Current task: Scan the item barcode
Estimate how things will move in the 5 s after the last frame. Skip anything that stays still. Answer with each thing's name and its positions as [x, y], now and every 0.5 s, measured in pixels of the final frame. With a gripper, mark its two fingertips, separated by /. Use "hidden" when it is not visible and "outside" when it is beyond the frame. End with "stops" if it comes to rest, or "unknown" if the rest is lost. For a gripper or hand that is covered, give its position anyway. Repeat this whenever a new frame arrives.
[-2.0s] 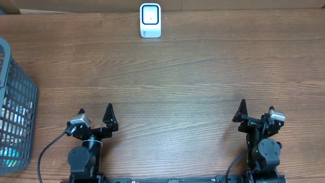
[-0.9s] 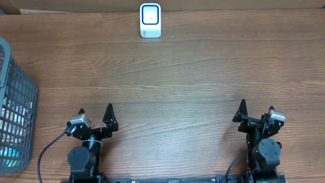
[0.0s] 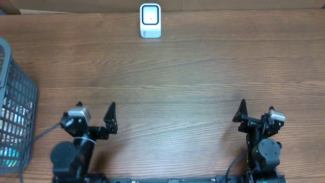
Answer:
robot's left gripper: [83, 102]/[112, 103] [66, 77]/[100, 76] [24, 71]/[60, 55] outside outside outside/[2, 112] [11, 126]/[25, 104] [9, 124]/[20, 109] [11, 121]/[17, 113] [13, 119]/[13, 118] outside

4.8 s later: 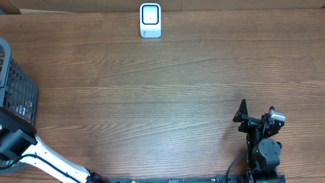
robot's left gripper: [9, 115]/[9, 115] outside/[5, 99] [11, 122]/[23, 105] [13, 119]/[17, 113] [15, 117]/[15, 116] outside outside outside outside outside [54, 24]/[54, 24]

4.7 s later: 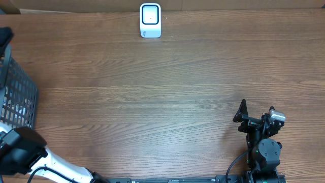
robot's left gripper: [13, 30]/[13, 30] [77, 25]/[77, 25] [96, 30]/[96, 30] [95, 31]/[95, 31] [85, 40]/[85, 40] [60, 42]/[61, 42] outside outside outside [4, 164]/[11, 143] [13, 162]/[15, 157]

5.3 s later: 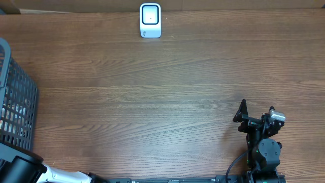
small teal tissue pack: hidden hidden [36, 55] [108, 75] [129, 87] [130, 84] stops
robot's left gripper: [15, 162]/[15, 161] outside [40, 51]/[41, 50] [111, 74]/[111, 74] [118, 83]/[136, 79] [90, 59]/[113, 51] outside outside outside outside outside

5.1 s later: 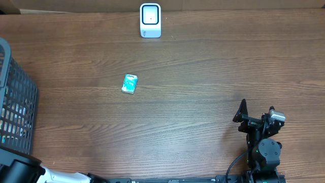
small orange tissue pack: hidden hidden hidden hidden hidden hidden hidden hidden hidden [114, 67] [137, 90]
robot's left gripper: outside outside outside [1, 159]/[7, 147] [2, 164]/[8, 152] [5, 162]/[5, 162] outside outside [61, 37]/[61, 37] [118, 65]/[118, 65] [141, 92]/[141, 92]

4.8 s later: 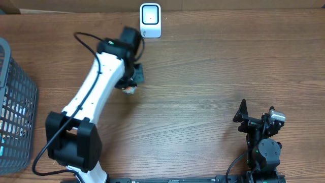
small orange tissue pack: [129, 85] [149, 98] stops
robot's left gripper: [133, 84]/[133, 84] [139, 93]/[149, 92] [68, 52]/[89, 42] outside outside outside outside outside outside outside [32, 43]/[33, 42]

